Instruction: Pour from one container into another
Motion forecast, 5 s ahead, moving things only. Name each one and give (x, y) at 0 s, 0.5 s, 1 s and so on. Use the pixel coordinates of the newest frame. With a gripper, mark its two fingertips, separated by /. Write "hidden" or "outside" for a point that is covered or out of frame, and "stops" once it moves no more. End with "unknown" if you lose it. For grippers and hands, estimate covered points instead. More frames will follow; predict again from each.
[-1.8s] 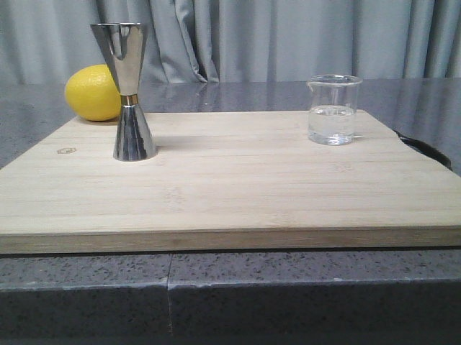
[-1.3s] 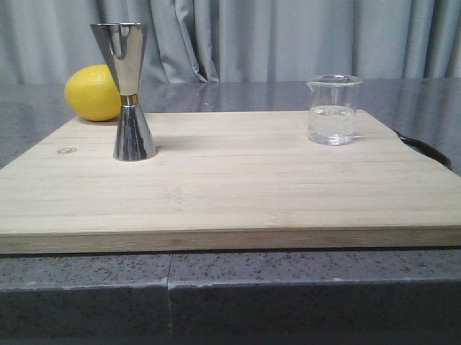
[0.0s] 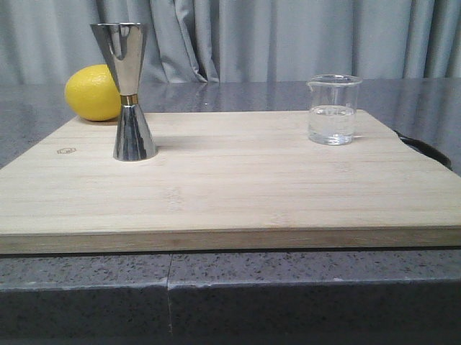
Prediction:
robot's left gripper: outside outside outside outside outside outside (37, 34)/(37, 34) (35, 73)/(67, 84) (77, 81)/(114, 89) (115, 85)/(153, 92) (131, 100)/(168, 104)

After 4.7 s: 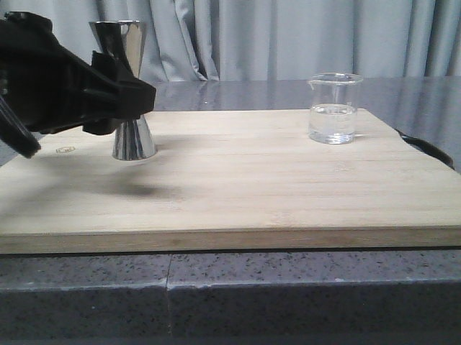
steel double-cone jigger: (128, 91) (128, 91) (126, 90) (126, 83) (164, 59) (173, 54) stops
robot's left gripper: (119, 90)/(157, 96) (133, 96)/(170, 100) (143, 92)/(159, 94) (147, 84)/(159, 85) (190, 45)/(203, 45) (194, 43)/(207, 43) (194, 47)/(207, 47) stops
robot's right gripper: outside outside outside outside (435, 52)/(435, 52) (390, 69)/(427, 63) (360, 84)/(408, 75) (331, 110)/(376, 101) (297, 120)/(340, 112) (291, 109)/(334, 102) (297, 108)/(331, 102)

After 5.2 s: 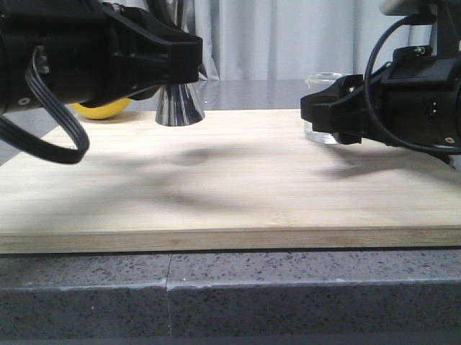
steel double-cone jigger: (174, 55) (174, 55) (176, 59) (176, 63) (176, 67) (177, 67) (177, 68) (177, 70) (181, 71) stops
small glass beaker: (328, 109) (326, 88) (318, 66) hidden hidden hidden hidden hidden hidden hidden hidden
robot's left gripper: (195, 47)/(208, 47) (195, 47)/(208, 47) (199, 53)/(212, 54) (199, 64)/(212, 64) (199, 65)/(212, 66) (199, 66)/(212, 66) (200, 66)/(213, 67) (200, 69)/(213, 70) (206, 70)/(219, 71) stops
robot's right gripper: (299, 108)/(330, 102) (298, 85)/(329, 80) (291, 60)/(321, 54) outside outside outside outside outside outside outside outside

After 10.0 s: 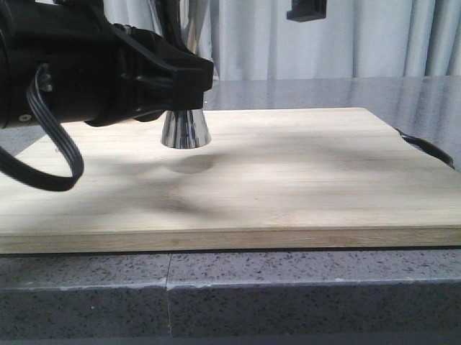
small glass beaker: hidden hidden (344, 0) (330, 37) (315, 74) (306, 90) (306, 93) (306, 98) stops
robot's right gripper: outside outside outside (319, 64)/(352, 55) (299, 85)/(331, 75) (279, 92)/(311, 81) (279, 96)/(310, 85) (279, 103)/(310, 92) (279, 100)/(311, 89) (278, 101)/(313, 89) (278, 87)/(317, 75)

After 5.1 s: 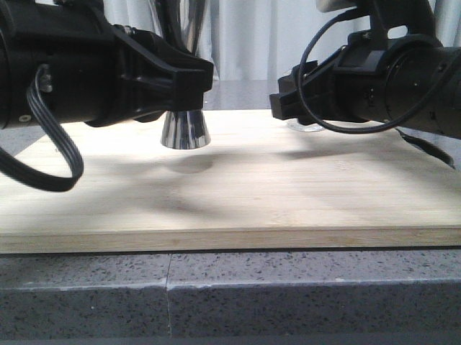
steel double-cone jigger: (183, 72) (183, 72) (167, 64) (138, 52) (132, 53) (131, 54) (134, 51) (143, 57) (153, 72) (162, 88) (162, 88)
robot's left gripper: (207, 72)/(220, 72) (207, 72)/(220, 72) (191, 64)/(204, 65) (155, 48)/(167, 48) (147, 53)/(158, 54) (153, 57)/(162, 57) (158, 56)/(165, 57) (171, 69)/(178, 71) (179, 85)/(185, 86) (183, 97)/(190, 99) (183, 97)/(190, 99)
robot's right gripper: (278, 87)/(317, 75) (275, 49)/(328, 36) outside outside outside stops

